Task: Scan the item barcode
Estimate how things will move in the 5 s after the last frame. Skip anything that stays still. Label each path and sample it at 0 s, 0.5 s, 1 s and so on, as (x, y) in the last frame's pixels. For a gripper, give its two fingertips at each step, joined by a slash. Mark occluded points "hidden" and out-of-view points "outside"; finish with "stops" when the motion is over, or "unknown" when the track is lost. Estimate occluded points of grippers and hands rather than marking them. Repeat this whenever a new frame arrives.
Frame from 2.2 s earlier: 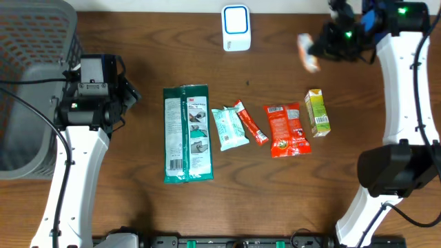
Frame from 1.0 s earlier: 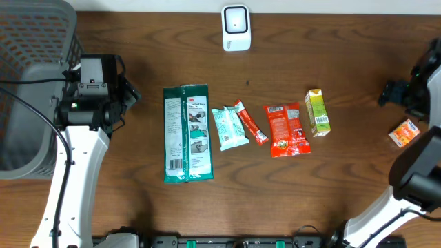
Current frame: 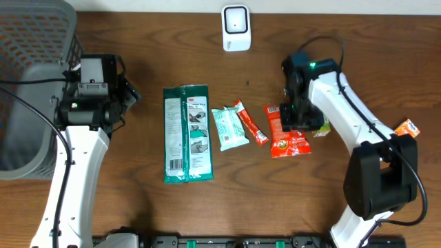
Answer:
red snack bag: (287, 130) (280, 119) (275, 112) (274, 112) (274, 111) (272, 111) (271, 110) (270, 110) (270, 109) (272, 108) (277, 107)
robot's right gripper: (287, 133)/(304, 132) (288, 127)/(298, 126) (275, 109)/(286, 107) (287, 105)/(306, 106) (282, 113)/(298, 114) (274, 112)/(292, 113) (277, 113)/(288, 113) (291, 103)/(293, 103) (271, 113)/(294, 113) (275, 117)/(282, 117) (288, 110)/(288, 110)

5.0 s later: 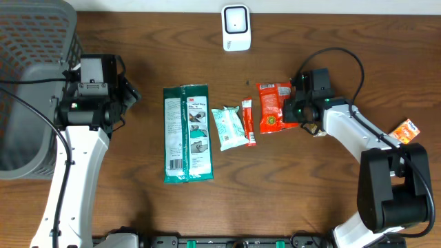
red snack bag: (277, 107) (276, 107) (274, 106) (273, 105) (272, 103) (271, 106) (271, 110) (271, 114) stops
robot's right gripper: (287, 110)/(287, 110) (280, 108)/(296, 106) (265, 106)/(284, 103) (262, 112)/(281, 108) (272, 111)/(275, 110) (273, 108)/(273, 108) (269, 119)/(273, 114) (280, 100)/(311, 97) (279, 110)/(302, 114) (272, 117)/(292, 121) (278, 120)/(279, 120)

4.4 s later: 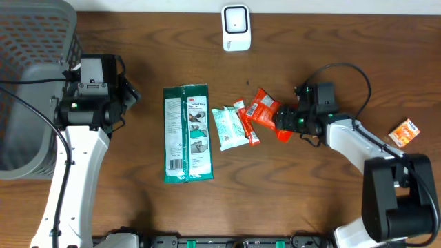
red snack bag: (271, 114) (270, 113) (270, 112) (275, 108) (276, 98) (271, 78) (264, 51) (240, 23) (234, 7) (247, 15) (232, 17)
robot's right gripper: (273, 117)/(294, 121) (276, 119)/(281, 120) (283, 109)/(283, 109) (281, 104)/(281, 104) (292, 90)/(292, 90) (279, 79)/(279, 79) (272, 46)/(272, 46) (247, 23)/(247, 23) outside (241, 15)/(241, 15) (226, 24)/(226, 24)

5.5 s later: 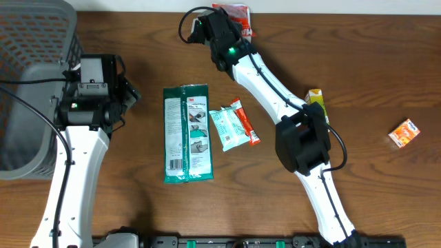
red snack bag: (234, 23) (234, 22) (254, 2) (337, 37) (370, 77) (370, 95) (371, 97) stops
robot's right gripper: (229, 31)/(229, 31) (229, 32)/(229, 32) outside (361, 26)/(361, 26) (381, 78)/(382, 78) (382, 88)/(410, 104) (348, 66)/(370, 77) (266, 83)/(269, 83) (233, 117)/(240, 114) (230, 115)/(238, 111) (231, 119)/(232, 118)

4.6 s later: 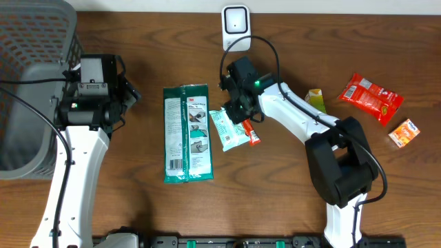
thin red stick sachet: (245, 121) (245, 121) (247, 121) (247, 121) (255, 121) (256, 121) stops
robot's left gripper: (99, 110)/(124, 90) (99, 110)/(124, 90) (99, 110)/(124, 90) (99, 110)/(124, 90) (99, 110)/(124, 90) (146, 125)/(157, 118) (209, 134)/(211, 134) (219, 139)/(222, 139) (216, 137)/(218, 136) stops
robot's right gripper: (230, 116)/(238, 112) (232, 119)/(232, 119) (228, 123)/(237, 119) (233, 122)/(235, 122) (238, 120)/(247, 117) (231, 124)/(245, 120) (235, 124)/(246, 123) (231, 127)/(241, 126) (234, 125)/(243, 124) (229, 129)/(236, 129) (230, 129)/(233, 129)

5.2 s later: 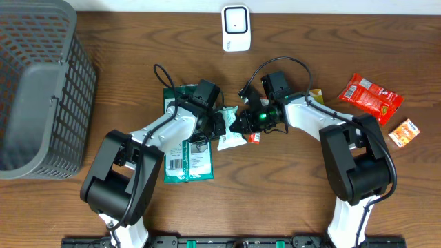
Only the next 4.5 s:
mint green wipes packet: (230, 128) (234, 124) (243, 91) (227, 43) hidden (224, 12) (225, 16) (225, 23) (220, 17) (232, 14)
robot's left gripper: (216, 135)/(218, 135) (204, 130)/(208, 129) (137, 106)/(165, 96) (131, 106)/(159, 95) stops
robot's right gripper: (231, 129)/(232, 129) (235, 125)/(235, 125) (252, 94)/(252, 94) (242, 38)/(242, 38) outside (229, 13)/(229, 13) (230, 21)/(230, 21) (229, 30)/(229, 30) (224, 17)/(224, 17) (238, 16)/(238, 16)

